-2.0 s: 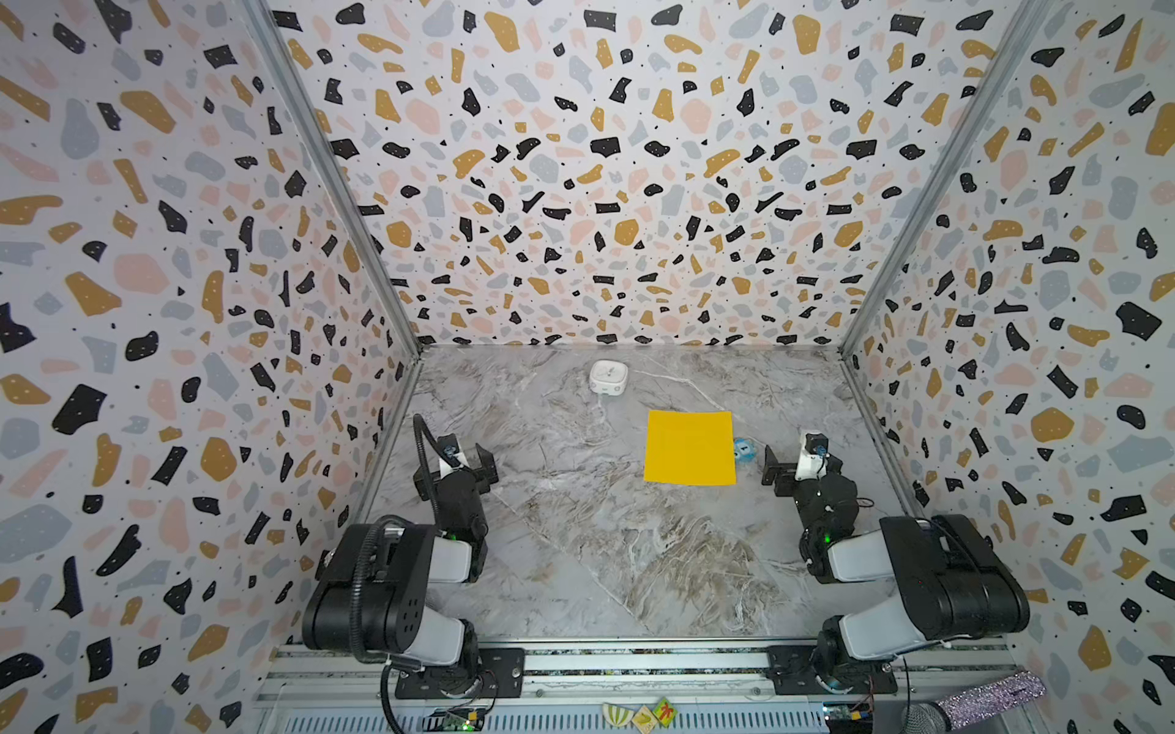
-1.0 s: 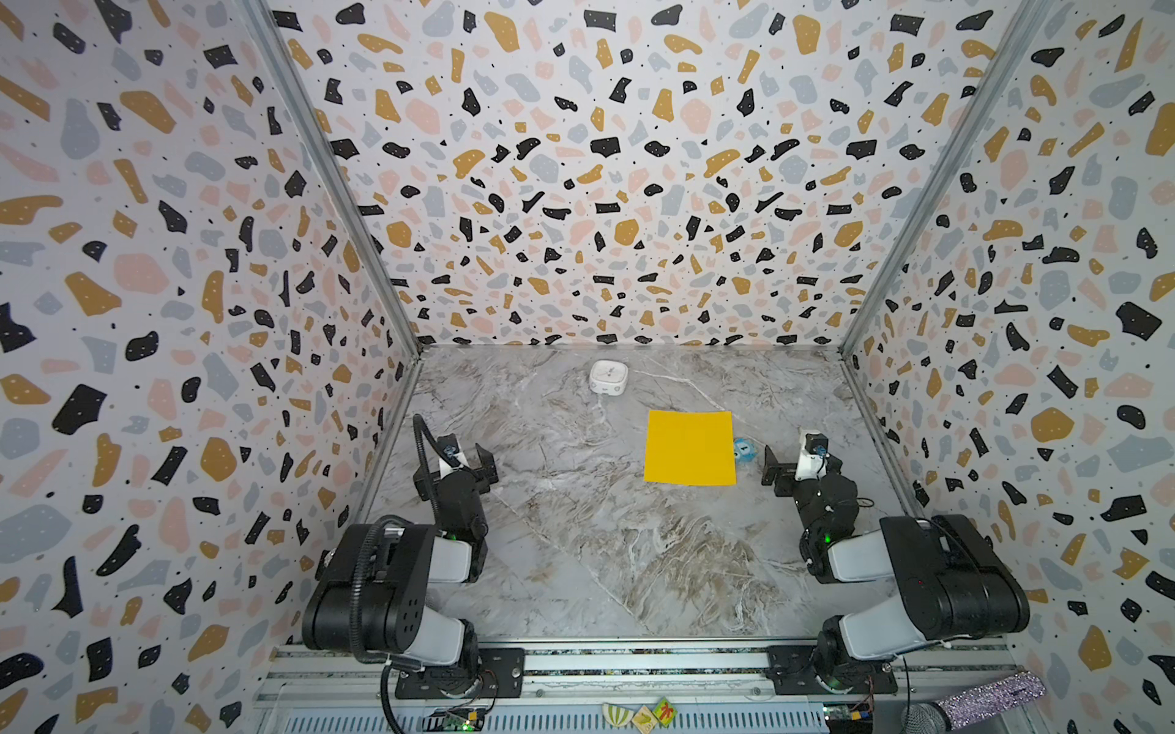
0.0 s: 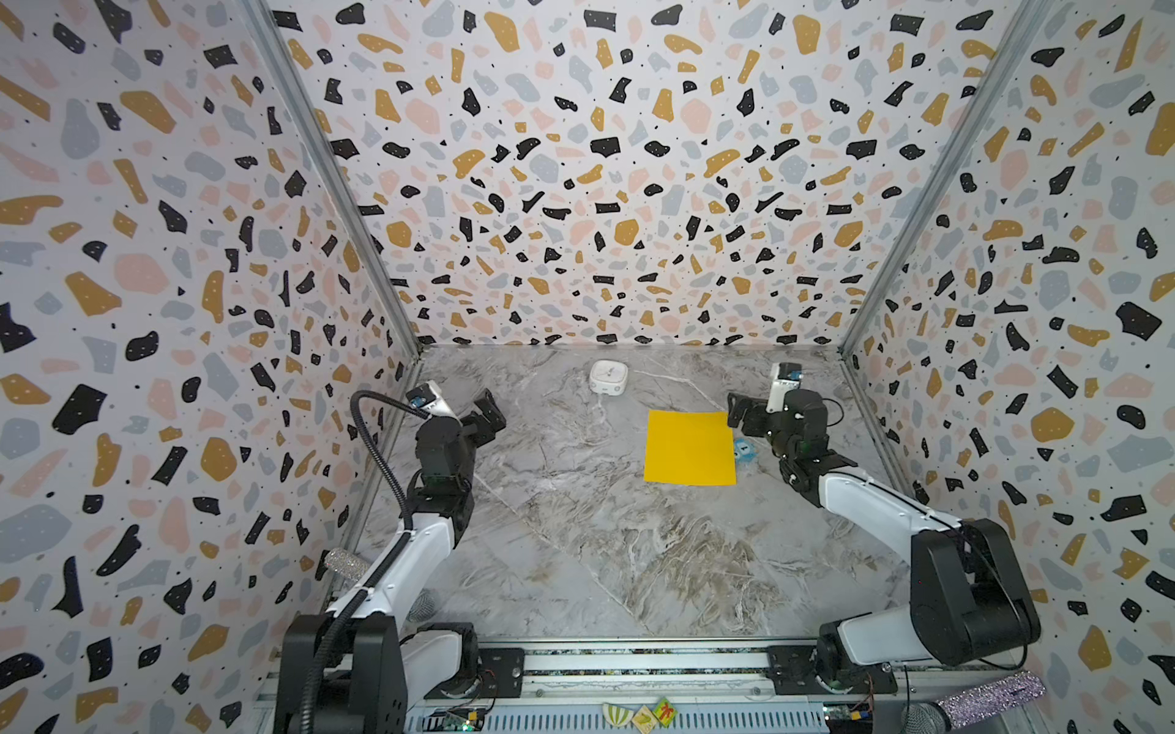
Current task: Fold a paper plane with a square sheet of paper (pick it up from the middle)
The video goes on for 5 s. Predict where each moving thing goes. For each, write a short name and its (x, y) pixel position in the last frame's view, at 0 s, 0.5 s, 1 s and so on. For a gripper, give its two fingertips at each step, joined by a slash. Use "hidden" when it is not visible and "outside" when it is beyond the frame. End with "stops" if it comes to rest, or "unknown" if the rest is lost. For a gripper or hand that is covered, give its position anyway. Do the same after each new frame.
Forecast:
yellow square paper sheet: (690, 448) (676, 475) (662, 501) (654, 518) (655, 519) (655, 519) (653, 515) (650, 510) (647, 507) stops
robot's left gripper: (447, 409)/(489, 391) (494, 422)/(528, 408) (511, 428)/(546, 417) (530, 437)/(566, 427) (627, 471)/(662, 484) (639, 493)/(671, 505) (638, 493)/(671, 503) (633, 492)/(666, 496) (628, 491)/(659, 491) (620, 491)/(649, 488) (619, 491)/(647, 488)
robot's right gripper: (729, 394)/(769, 399) (656, 446)/(686, 444) (636, 482)/(665, 477) (618, 513)/(644, 508) (680, 504)/(698, 511) (686, 508)/(701, 515) (681, 504)/(695, 511) (672, 499)/(684, 504) (674, 499)/(684, 504) (669, 498)/(681, 503) (661, 503)/(672, 507)

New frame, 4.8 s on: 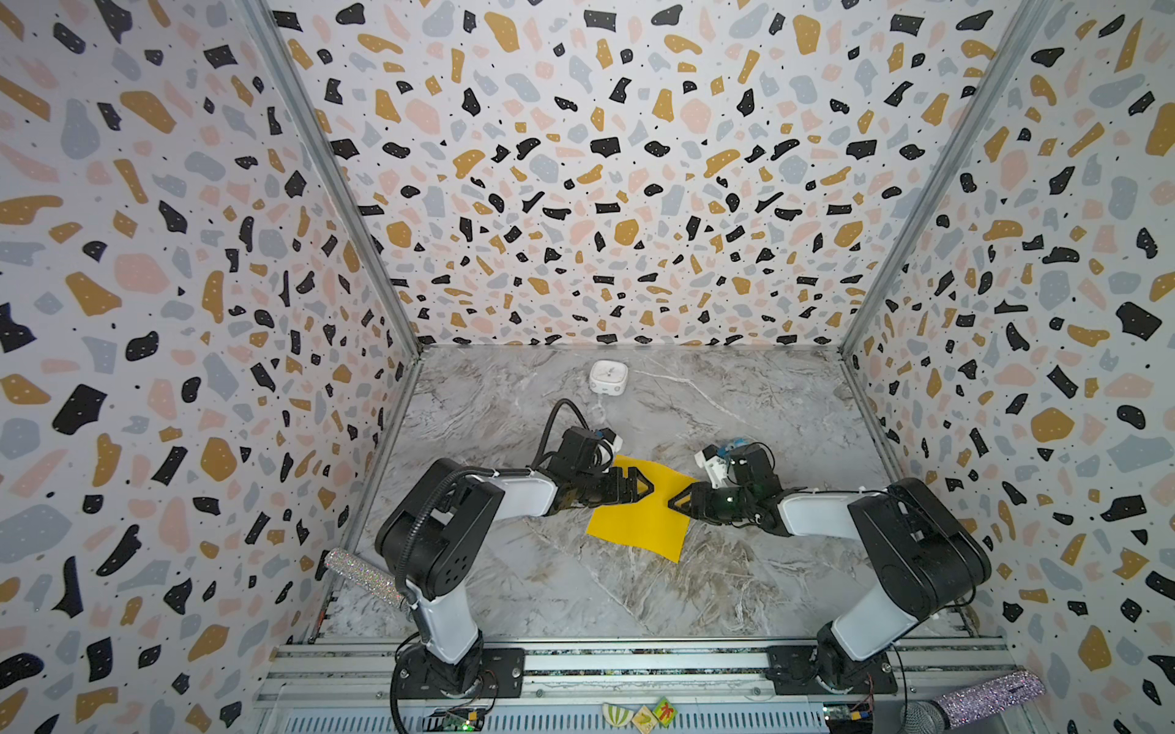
yellow square paper sheet: (643, 508) (633, 505) (640, 500) (647, 495) (652, 486) (653, 484) (650, 483) (648, 477) (652, 474) (655, 483) (661, 480)
robot's left gripper: (619, 491)/(648, 488) (619, 491)/(646, 489) (621, 496)/(638, 495) (625, 500)/(636, 499) (638, 477)/(647, 475) (632, 479)/(641, 476) (608, 489)/(635, 479) (594, 480)/(623, 470) (610, 501)/(631, 496) (599, 497)/(622, 493) (605, 485)/(632, 479)
robot's right gripper: (669, 503)/(680, 507) (652, 500)/(662, 503) (647, 497)/(657, 500) (671, 485)/(683, 491) (667, 482)/(677, 487) (673, 483)/(674, 484) (662, 482)/(662, 482) (669, 466)/(669, 466) (661, 460)/(662, 460) (655, 477)/(656, 477) (656, 475)/(657, 475)

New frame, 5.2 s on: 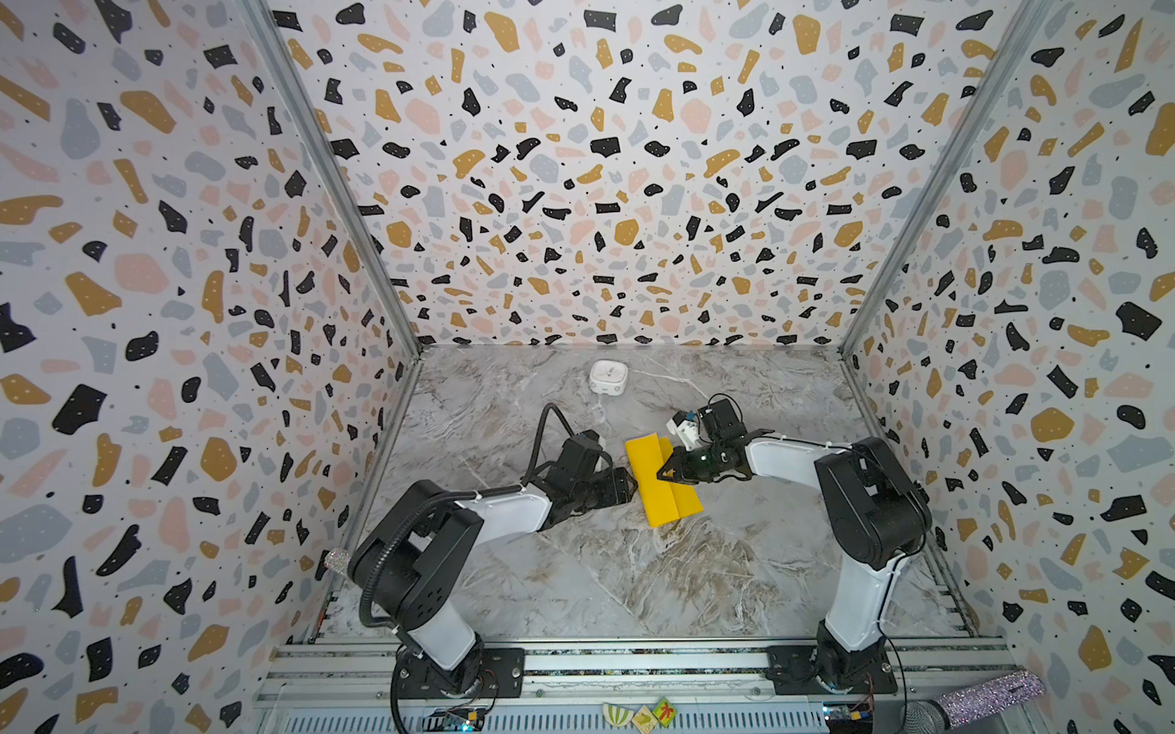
robot's left gripper: (609, 489)/(636, 484) (623, 484)/(647, 481) (632, 478)/(655, 476) (641, 475)/(658, 474) stops
robot's right gripper: (658, 474)/(660, 474) (666, 468)/(666, 468) (671, 468)/(672, 468) (671, 467)/(674, 467) (681, 467)/(691, 469) (682, 478)/(691, 481) (682, 492)/(690, 496) (691, 474)/(699, 479) (693, 469)/(707, 477) (689, 459)/(700, 467) (702, 456)/(713, 464)

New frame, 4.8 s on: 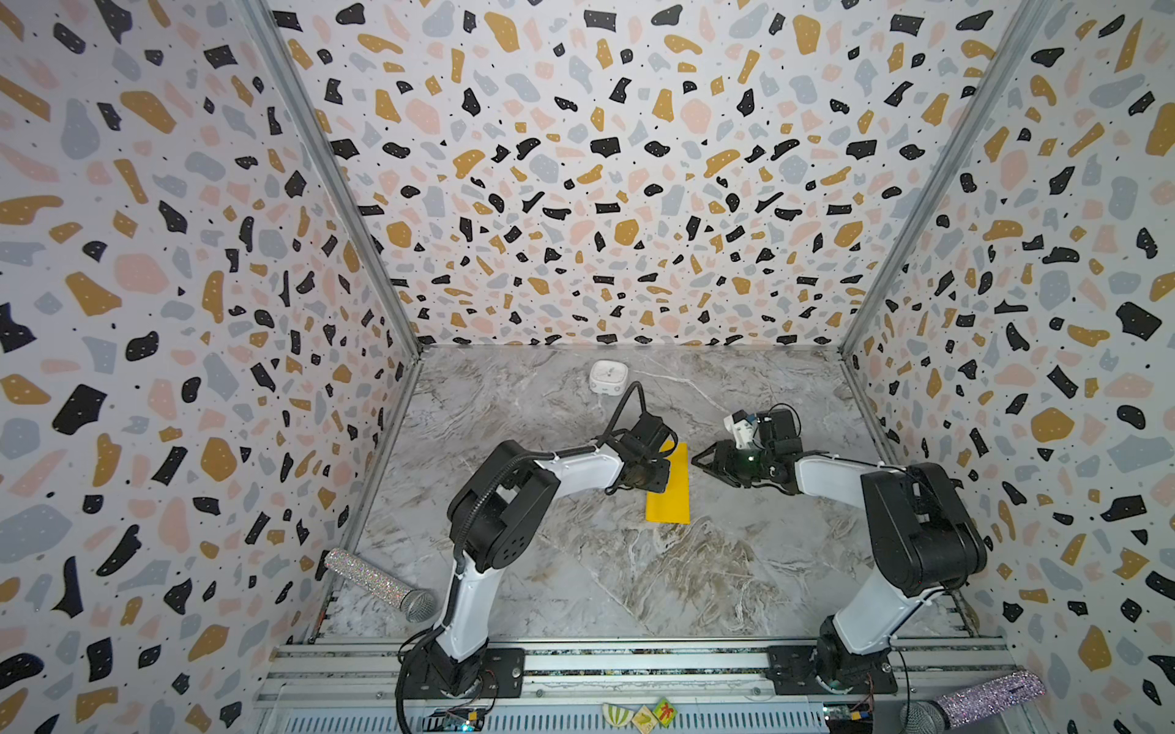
robot's left gripper: (646, 476)/(661, 479) (646, 476)/(662, 479) (646, 476)/(662, 479) (646, 476)/(662, 479) (643, 476)/(661, 479) (661, 457)/(671, 458) (661, 483)/(664, 484) stops
robot's right gripper: (694, 458)/(704, 466) (704, 455)/(714, 463) (683, 468)/(691, 473) (679, 478)/(684, 481) stops

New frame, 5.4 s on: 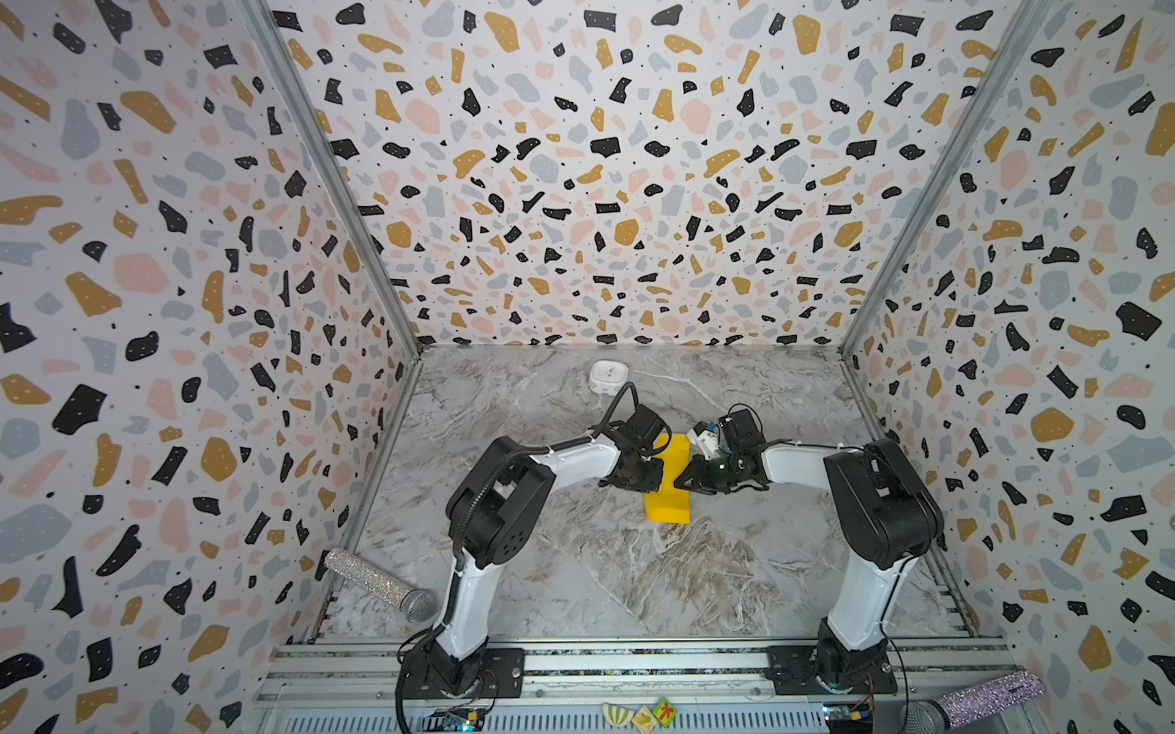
yellow square paper sheet: (668, 479) (668, 479) (668, 479) (668, 479) (668, 479) (668, 479) (668, 479) (670, 479) (668, 480) (658, 486) (654, 499)
robot's left gripper: (647, 482)/(651, 483) (634, 471)/(639, 471) (649, 493)/(652, 494) (638, 492)/(640, 492) (647, 499)/(649, 499) (636, 501)/(639, 502) (645, 510)/(647, 510) (645, 515)/(647, 515) (643, 522)/(646, 523) (627, 488)/(632, 489) (641, 501)/(643, 502)
robot's right gripper: (677, 482)/(680, 483) (677, 482)/(680, 483) (677, 482)/(680, 483) (677, 482)/(680, 483) (677, 482)/(680, 483) (676, 483)/(680, 483) (676, 483)/(679, 484) (676, 483)/(679, 484) (676, 483)/(679, 484) (665, 494)/(668, 495) (663, 506)/(666, 506)

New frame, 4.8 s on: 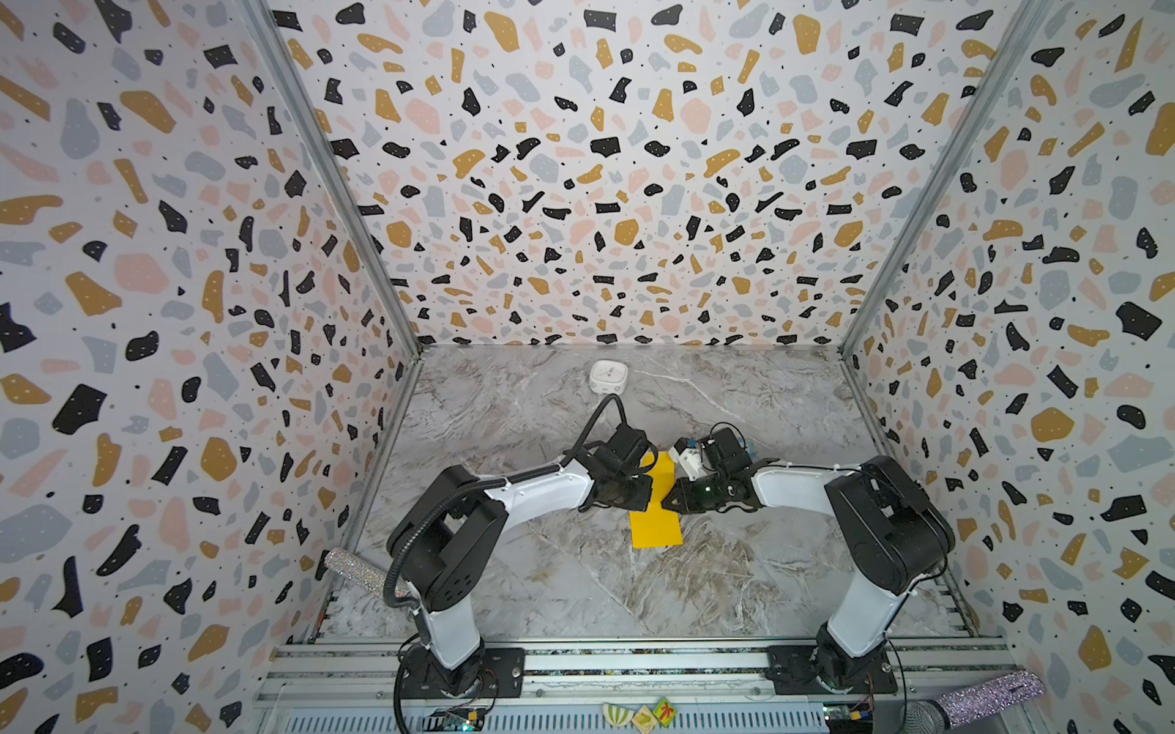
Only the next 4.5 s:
robot's left gripper: (640, 495)/(643, 496) (637, 505)/(639, 506) (637, 505)/(638, 505) (638, 506)/(640, 506) (643, 484)/(647, 485) (626, 491)/(628, 491) (640, 477)/(642, 478) (614, 478)/(616, 479) (636, 474)/(639, 474) (623, 467)/(625, 468)

